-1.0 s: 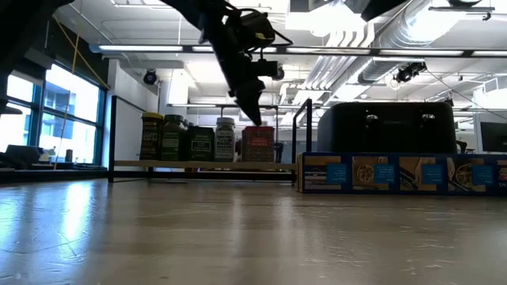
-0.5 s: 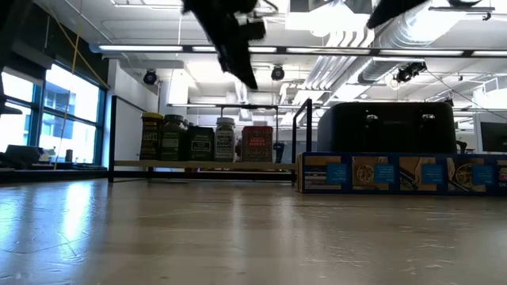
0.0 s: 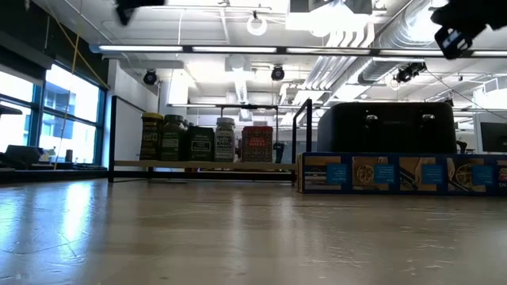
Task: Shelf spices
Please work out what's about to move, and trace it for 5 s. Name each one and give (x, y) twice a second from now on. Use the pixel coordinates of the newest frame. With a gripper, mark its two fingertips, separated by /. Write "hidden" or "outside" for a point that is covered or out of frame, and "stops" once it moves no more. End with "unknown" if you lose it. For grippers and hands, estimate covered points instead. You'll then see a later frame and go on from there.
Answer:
robot's left gripper: (179, 2)/(179, 2) (117, 16)/(117, 16) (133, 40)/(133, 40) (132, 41)/(132, 41) (132, 46)/(132, 46) stops
robot's right gripper: (429, 19)/(429, 19) outside (432, 4)/(432, 4) (398, 65)/(398, 65) (393, 81)/(393, 81) stops

